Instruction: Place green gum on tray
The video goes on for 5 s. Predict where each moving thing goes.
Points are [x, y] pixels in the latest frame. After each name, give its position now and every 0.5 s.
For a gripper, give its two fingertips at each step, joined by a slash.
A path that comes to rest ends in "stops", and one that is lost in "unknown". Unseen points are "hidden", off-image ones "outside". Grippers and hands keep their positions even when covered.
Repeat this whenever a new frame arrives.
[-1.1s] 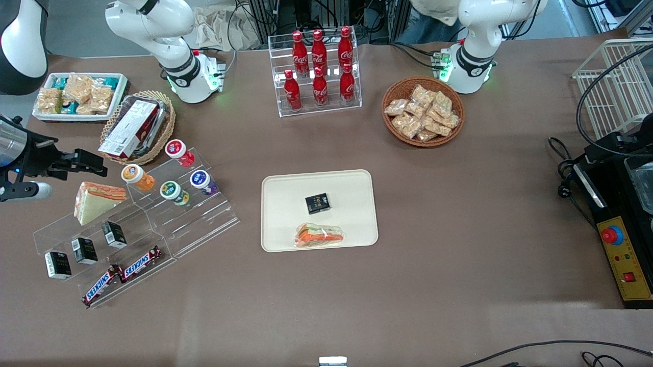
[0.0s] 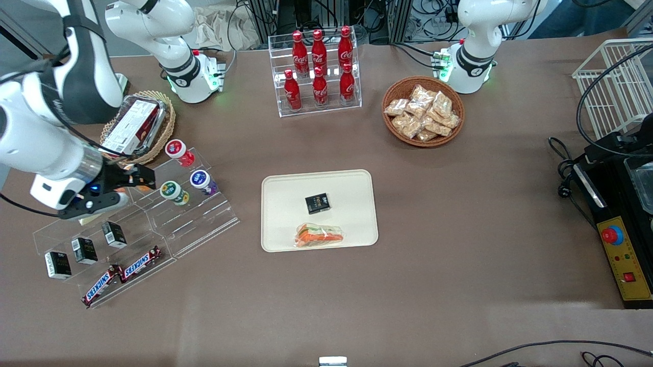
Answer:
green-lidded gum bottle: [174, 193] [174, 193] [174, 193] [174, 193] [174, 193] [174, 193] [171, 192] [163, 187] [207, 181] [252, 183] [273, 190]
gripper: [121, 196]/[154, 186] [141, 196]/[171, 187] [149, 194]/[178, 185] [156, 196]/[183, 187] [159, 196]/[185, 188] [165, 195]/[182, 189] [161, 193]/[178, 187] [146, 185]/[166, 179] [193, 173]/[213, 170] [245, 178]/[263, 178] [264, 188]/[281, 189]

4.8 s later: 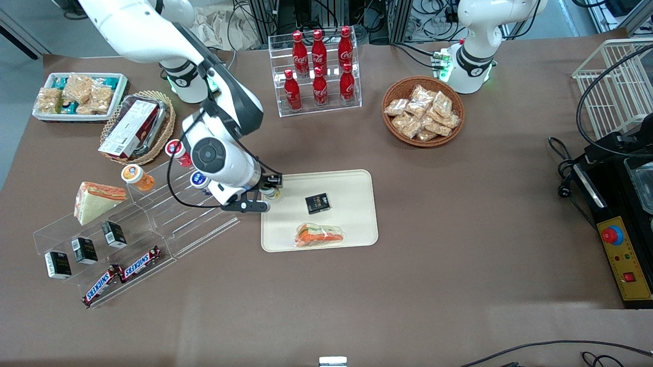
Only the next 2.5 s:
gripper: [261, 186]/[278, 186] [269, 190]/[286, 190] [269, 193]/[285, 194] [268, 194]/[285, 195] [263, 195]/[288, 196] [241, 193]/[269, 191]

